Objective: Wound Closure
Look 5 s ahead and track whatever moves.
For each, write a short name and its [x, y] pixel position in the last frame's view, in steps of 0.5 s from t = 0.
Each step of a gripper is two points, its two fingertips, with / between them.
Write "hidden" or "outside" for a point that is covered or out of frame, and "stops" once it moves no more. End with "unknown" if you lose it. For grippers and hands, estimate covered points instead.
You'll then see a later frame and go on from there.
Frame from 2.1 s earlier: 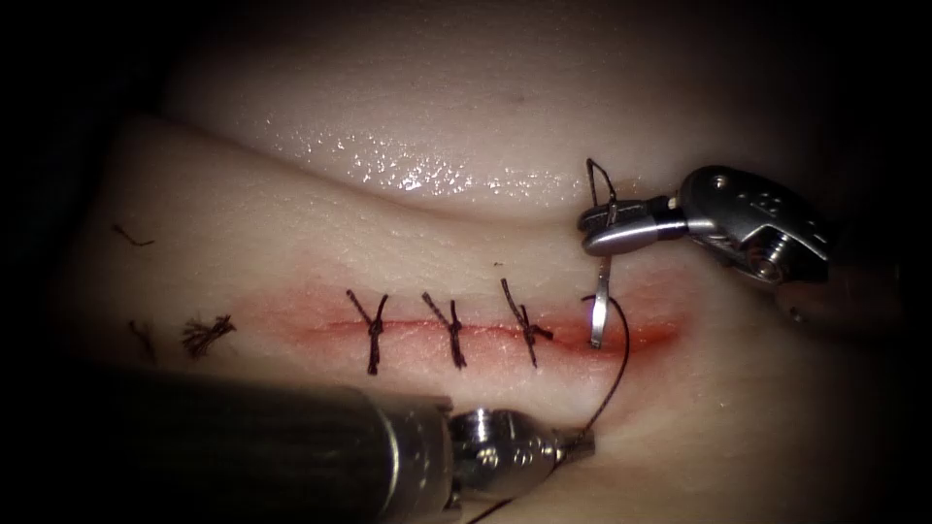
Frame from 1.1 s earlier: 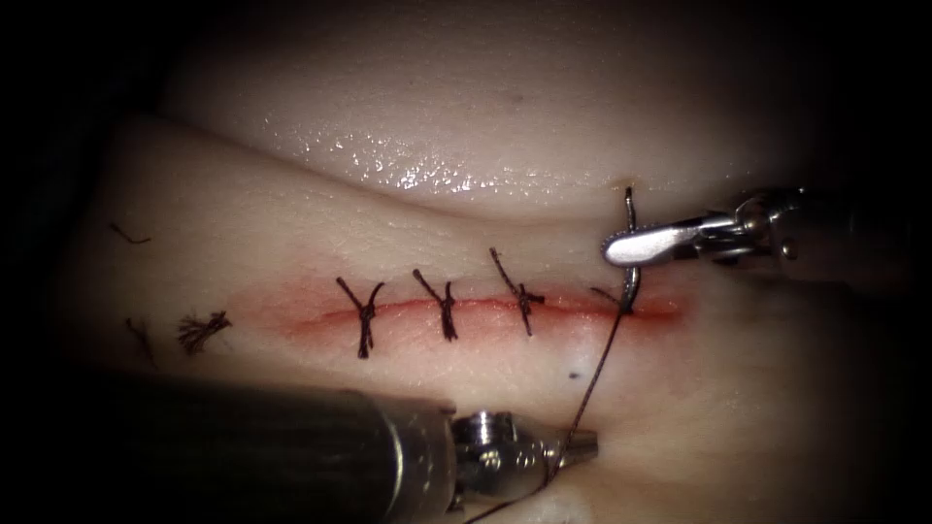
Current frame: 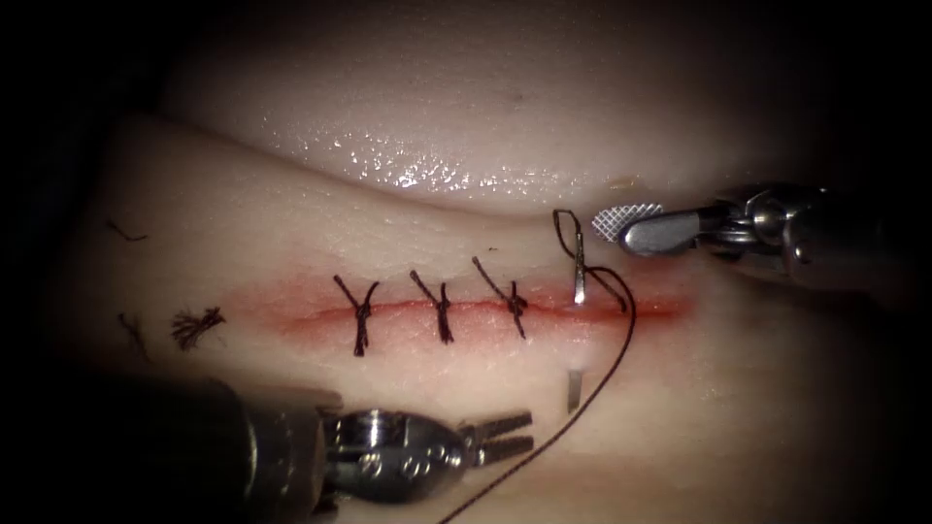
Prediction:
curved suture needle: [577, 314] [580, 309] [575, 307] [557, 314] [507, 336] [447, 358] [421, 362] [414, 377] [404, 364] [393, 309] [383, 255]
black suture thread: [575, 371] [572, 371] [568, 370] [546, 373] [526, 377] [513, 371] [502, 349] [502, 352] [498, 359] [492, 365] [486, 370]
left gripper: [530, 418]/[533, 442] [561, 360]/[566, 413] [583, 357]/[587, 404] [578, 358]/[574, 388] [530, 369]/[521, 403] [474, 391]/[462, 432] [455, 415]/[453, 469] [451, 442]/[452, 499] [439, 430]/[442, 486] [430, 366]/[435, 419] [421, 302]/[429, 353]
right gripper: [594, 223]/[619, 237] [673, 207]/[714, 224] [663, 233]/[700, 256] [663, 281]/[701, 318] [654, 301]/[673, 379] [626, 282]/[614, 397] [564, 235]/[537, 325] [522, 268]/[502, 330] [514, 345]/[502, 379] [499, 407]/[491, 432] [484, 469]/[479, 484]

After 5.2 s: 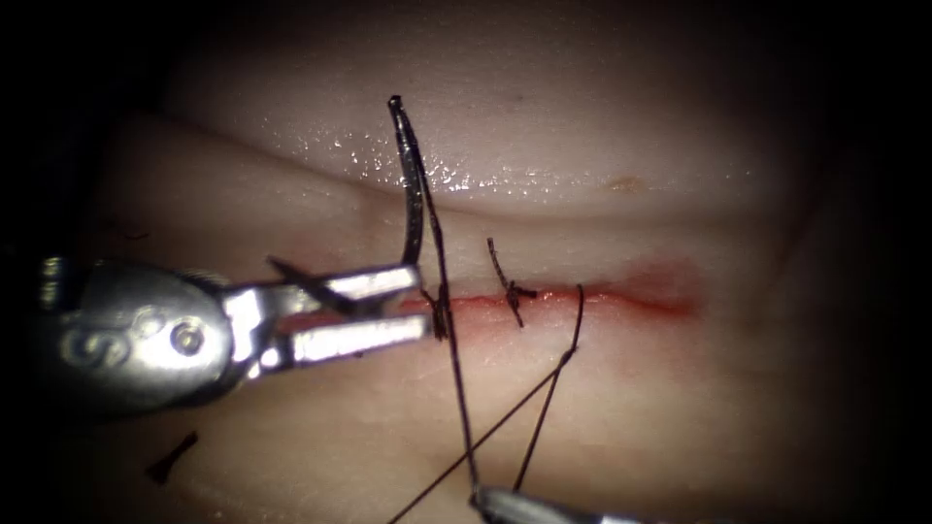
curved suture needle: [379, 233] [324, 146] [295, 96] [303, 100] [303, 102] [309, 105] [316, 106] [323, 108] [323, 108] [325, 111] [337, 114]
black suture thread: [484, 373] [447, 335] [425, 313] [425, 313] [422, 316] [428, 319] [429, 319] [430, 319] [433, 323] [433, 317] [431, 337]
left gripper: [418, 277]/[427, 326] [365, 180]/[378, 226] [336, 124]/[354, 168] [344, 131]/[361, 175] [344, 132]/[361, 178] [349, 137]/[367, 180] [359, 140]/[376, 185] [368, 144]/[386, 189] [368, 146]/[386, 191] [371, 148]/[389, 194] [385, 151]/[402, 195]
right gripper: [478, 493]/[475, 505] [560, 361]/[533, 426] [572, 292]/[532, 383] [545, 271]/[505, 368] [513, 322]/[497, 362] [537, 313]/[511, 384] [525, 308]/[494, 393] [513, 303]/[478, 402] [505, 310]/[470, 396] [534, 336]/[530, 349] [552, 386]/[547, 398]

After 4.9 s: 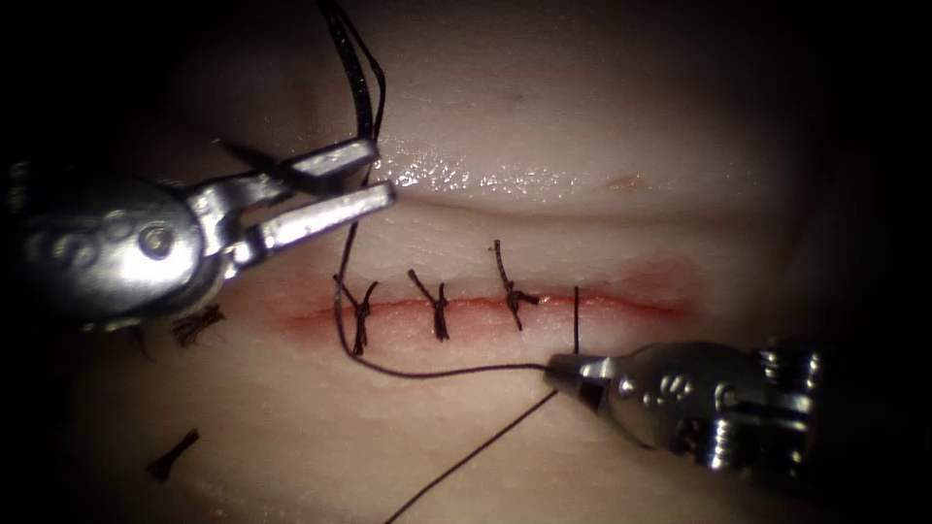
curved suture needle: [328, 111] [376, 127] [411, 118] stops
black suture thread: [428, 329] [444, 370] [475, 373] [457, 371] [439, 368] [425, 367] [414, 369] [411, 370] [409, 371] [413, 373] [424, 376]
left gripper: [376, 148]/[393, 194] [421, 162]/[437, 202] [450, 153]/[462, 189] stops
right gripper: [550, 361]/[546, 373] [556, 486]/[550, 499] outside outside outside [545, 289]/[528, 394] [501, 318]/[486, 418] [476, 329]/[464, 427] [481, 333]/[474, 425] [497, 348]/[496, 417] [524, 405]/[524, 421]

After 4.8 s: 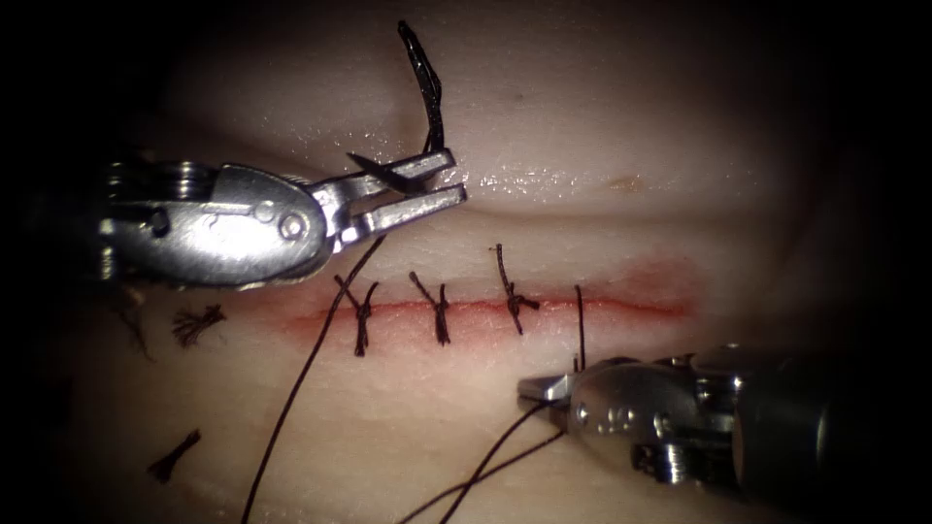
curved suture needle: [412, 121] [417, 122] [418, 124] [421, 125] [422, 127] [431, 130] stops
black suture thread: [430, 376] [415, 377] [421, 373] [406, 357] [417, 365] [418, 367] [418, 367] [423, 332] [428, 298] [418, 322] [413, 335]
left gripper: [453, 157]/[465, 194] [457, 160]/[469, 196] [460, 160]/[473, 196] [463, 162]/[476, 198] [465, 163]/[478, 199] [472, 167]/[484, 202] stops
right gripper: [520, 386]/[520, 403] [530, 434]/[530, 447] outside outside outside [650, 335]/[626, 476] [568, 317]/[552, 425] [541, 397]/[531, 465] [513, 477]/[509, 505] outside outside

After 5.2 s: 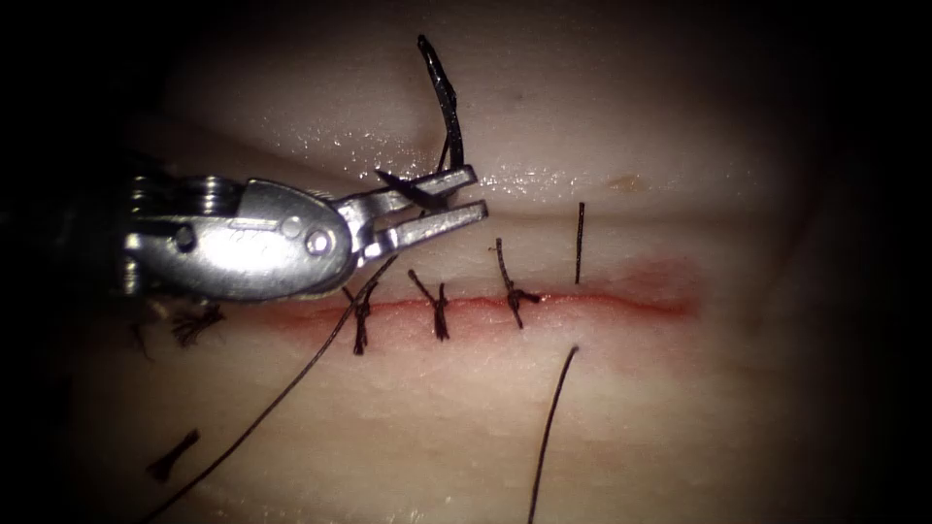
curved suture needle: [434, 135] [447, 143] [444, 143] [424, 137] [405, 128] [435, 140] [438, 143] stops
black suture thread: [417, 335] [572, 373] [599, 365] [530, 373] [536, 373] [548, 377] [549, 377] [553, 380] [553, 380] [591, 374] [595, 362]
left gripper: [475, 173]/[486, 210] [485, 182]/[497, 218] [482, 180]/[494, 217] [463, 175]/[475, 211] [441, 164]/[453, 201] [473, 180]/[485, 217] [478, 183]/[489, 220] stops
right gripper: outside [766, 265]/[722, 377] [717, 230]/[686, 314] [765, 327]/[766, 448] outside outside [670, 192]/[652, 237] [613, 208]/[591, 245] [566, 220]/[549, 252] [580, 182]/[578, 191] [589, 158]/[587, 167]

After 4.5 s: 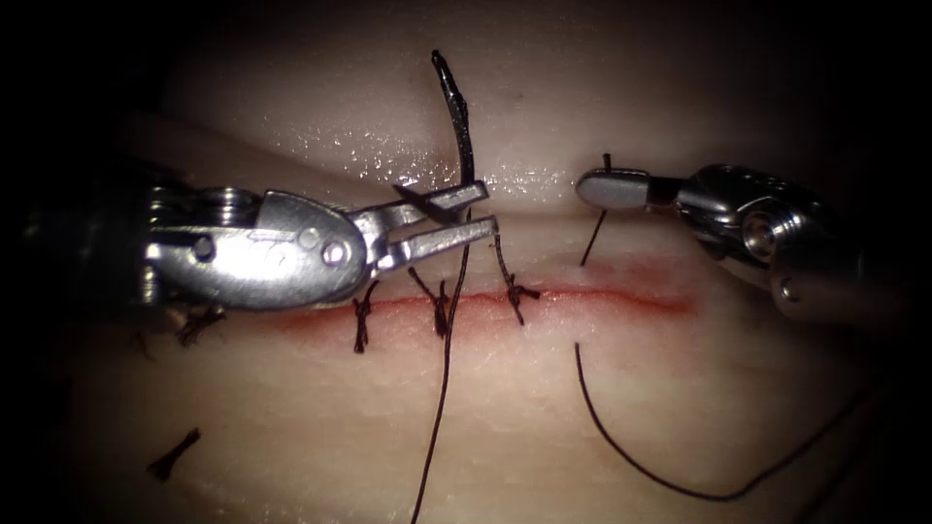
curved suture needle: [447, 148] [444, 148] [431, 148] [378, 152] [324, 184] [308, 231] [307, 240] stops
black suture thread: [591, 374] [595, 362] [585, 342] [517, 291] [497, 294] [493, 300] [483, 285] [473, 265] [466, 253] [444, 259] [427, 263]
left gripper: [485, 189]/[497, 226] [482, 188]/[494, 224] [468, 187]/[479, 220] [404, 180]/[411, 208] [329, 110]/[363, 231] [156, 144]/[129, 269] [182, 170]/[171, 336] [263, 187]/[295, 411] [281, 166]/[339, 441] [304, 178]/[331, 319] [322, 188]/[325, 221]
right gripper: [580, 182]/[578, 191] [589, 158]/[587, 167] [617, 132]/[615, 150] [727, 101]/[718, 160] [737, 137]/[729, 215] [762, 159]/[759, 246] [769, 182]/[762, 273] [770, 207]/[755, 302] [754, 226]/[734, 323] [739, 231]/[719, 330] [727, 236]/[706, 336]

